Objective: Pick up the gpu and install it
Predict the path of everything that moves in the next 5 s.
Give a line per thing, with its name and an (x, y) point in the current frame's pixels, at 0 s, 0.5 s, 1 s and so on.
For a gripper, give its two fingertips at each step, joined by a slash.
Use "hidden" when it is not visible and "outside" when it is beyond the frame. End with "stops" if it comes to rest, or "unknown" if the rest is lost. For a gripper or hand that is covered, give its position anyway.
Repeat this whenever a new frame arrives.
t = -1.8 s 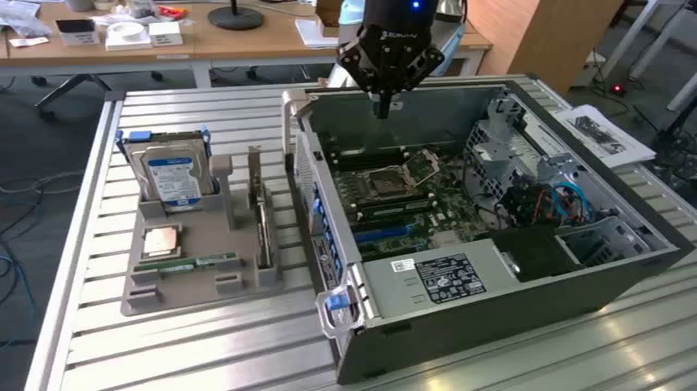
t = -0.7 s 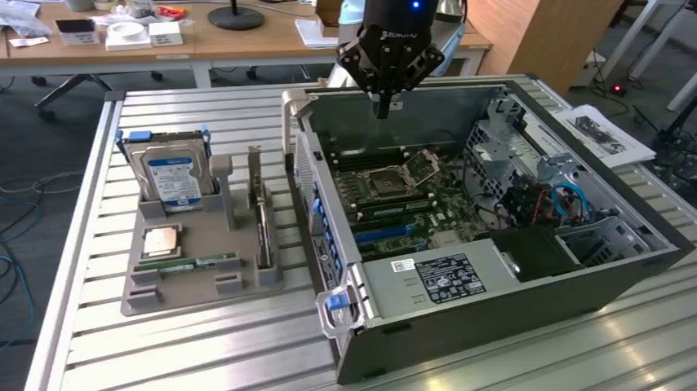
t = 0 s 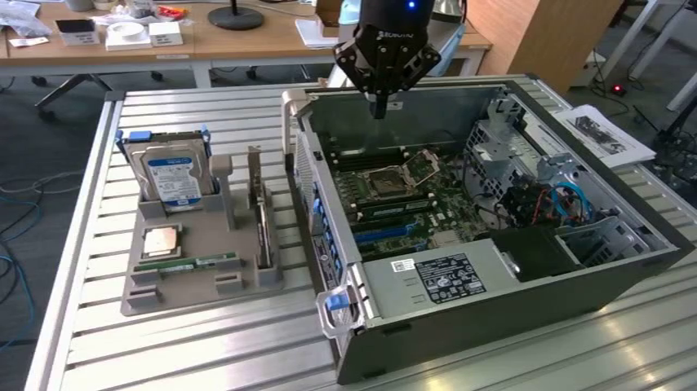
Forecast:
gripper: (375, 113)/(375, 113) (368, 114)/(368, 114) (360, 114)/(359, 114) (351, 115)/(350, 115) (343, 115)/(343, 115) (337, 116)/(337, 116) (331, 116)/(330, 116) (324, 117)/(324, 117) (319, 117)/(318, 117) (314, 117)/(314, 117) (312, 117)/(312, 117)

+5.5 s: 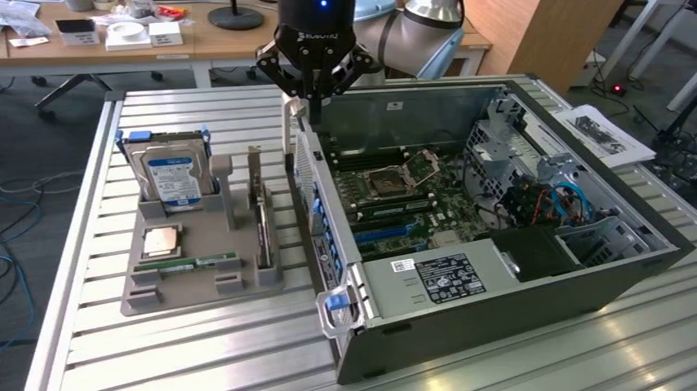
gripper: (312, 117)/(311, 117) (310, 117)/(309, 117) (307, 118)/(307, 118) (304, 118)/(304, 118) (302, 118)/(301, 118) (300, 118)/(300, 118) (300, 118)/(299, 118) (299, 118)/(298, 118) (299, 118)/(298, 118) (298, 118)/(298, 118) (290, 119)/(289, 119)

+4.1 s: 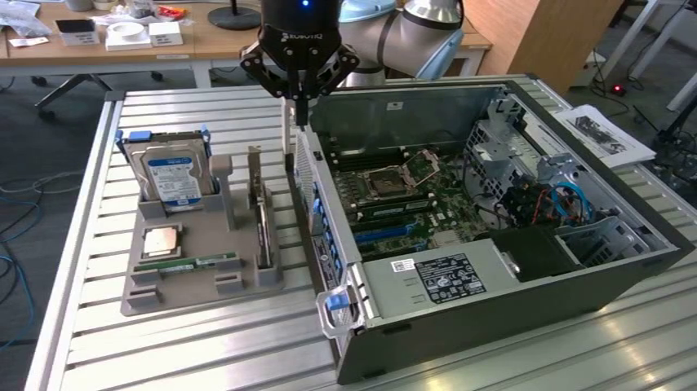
gripper: (299, 118)/(298, 118) (297, 118)/(297, 118) (288, 119)/(288, 119) (281, 120)/(281, 120) (281, 120)/(281, 120) (281, 120)/(281, 121) (281, 122)/(281, 122) (279, 122)/(278, 122) (273, 123)/(273, 123) stops

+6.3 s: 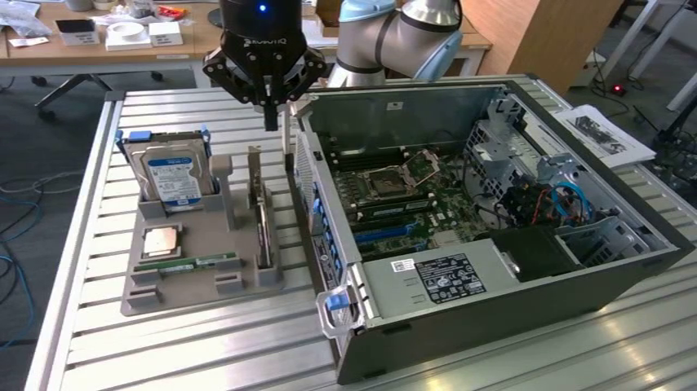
gripper: (269, 123)/(268, 123) (265, 123)/(265, 123) (258, 124)/(258, 124) (251, 125)/(250, 125) (244, 126)/(244, 126) (242, 126)/(242, 126) (240, 126)/(240, 126) (238, 126)/(238, 126) (237, 126)/(236, 126) (237, 128)/(236, 128) (238, 132)/(237, 132)

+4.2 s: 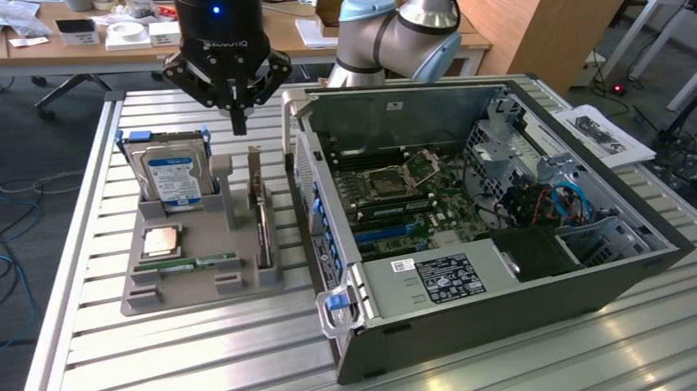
gripper: (237, 126)/(236, 126) (237, 130)/(237, 130) (238, 134)/(237, 134) (238, 138)/(238, 138) (239, 141)/(238, 141) (239, 141)/(238, 141) (239, 141)/(238, 141) (239, 141)/(238, 141) (245, 141)/(232, 142) (253, 140)/(224, 141) (253, 140)/(224, 142)

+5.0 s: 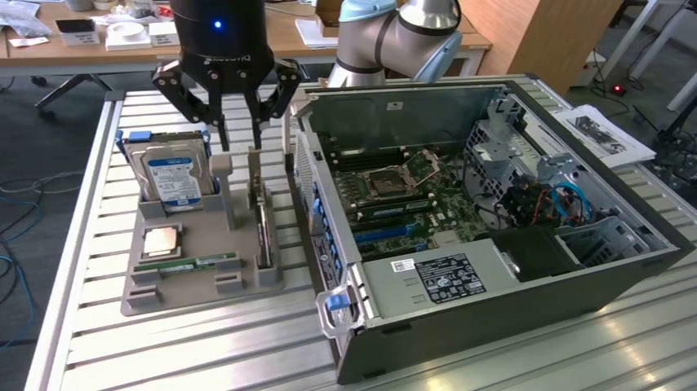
gripper: (253, 140)/(224, 142) (253, 143)/(224, 144) (253, 145)/(224, 146) (254, 149)/(225, 150) (254, 153)/(225, 155) (254, 157)/(226, 159) (255, 162)/(227, 163) (255, 165)/(227, 167) stops

